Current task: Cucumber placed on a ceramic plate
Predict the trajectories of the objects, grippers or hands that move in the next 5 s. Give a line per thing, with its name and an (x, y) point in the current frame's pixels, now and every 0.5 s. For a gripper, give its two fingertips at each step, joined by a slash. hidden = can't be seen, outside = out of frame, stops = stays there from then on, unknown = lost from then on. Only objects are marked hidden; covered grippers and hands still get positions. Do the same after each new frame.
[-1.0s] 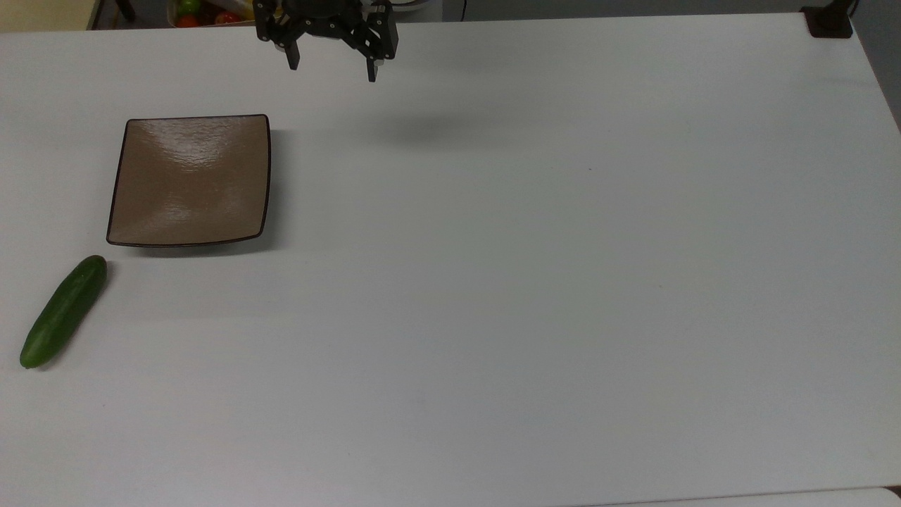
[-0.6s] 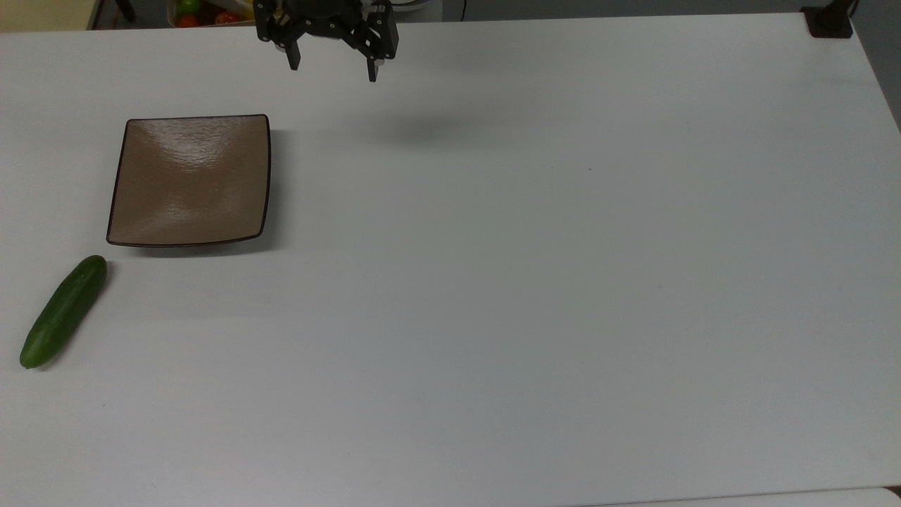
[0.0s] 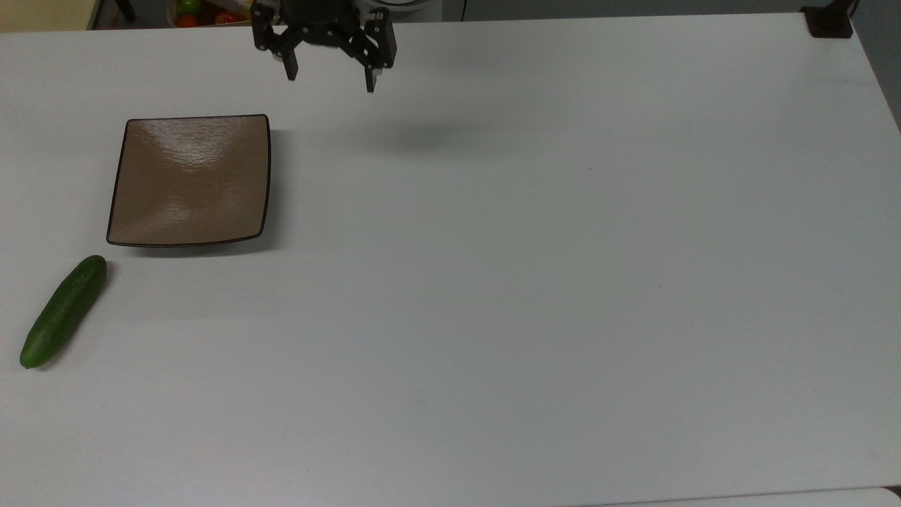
green cucumber: (63, 311) (63, 311) (63, 311) (63, 311) (63, 311) (63, 311) (54, 315) (1, 297) (55, 238) (140, 208) (170, 200)
gripper: (296, 78)/(368, 88) (221, 156)/(291, 175) (122, 238)/(181, 267) (67, 263)/(116, 299) (48, 270)/(93, 306) (61, 281)/(102, 313) (65, 295)/(85, 312) (16, 280)/(37, 298) (71, 217)/(94, 234) (149, 187)/(170, 202) (135, 172)/(178, 204)

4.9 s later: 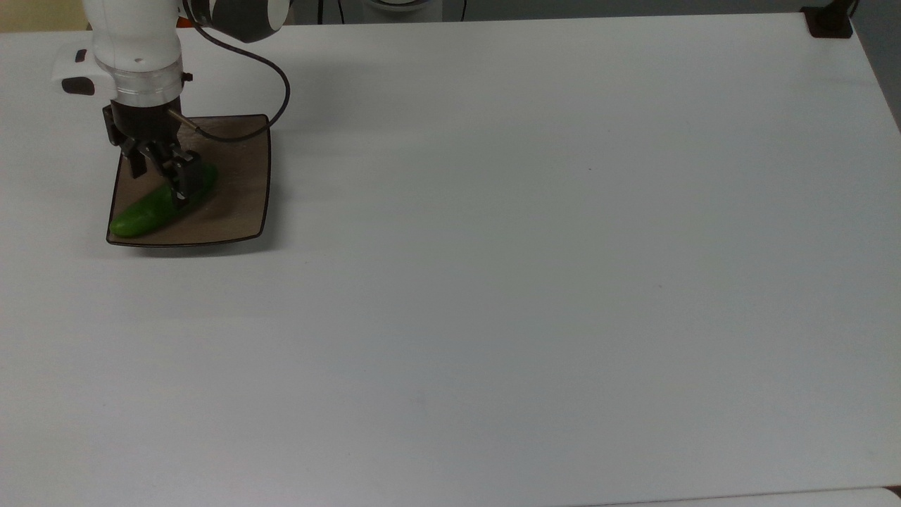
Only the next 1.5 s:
green cucumber: (165, 201) (185, 196) (181, 190) (180, 189)
gripper: (139, 176)/(178, 205) (141, 143)/(193, 178) (233, 93)/(301, 112) (310, 76)/(379, 84)

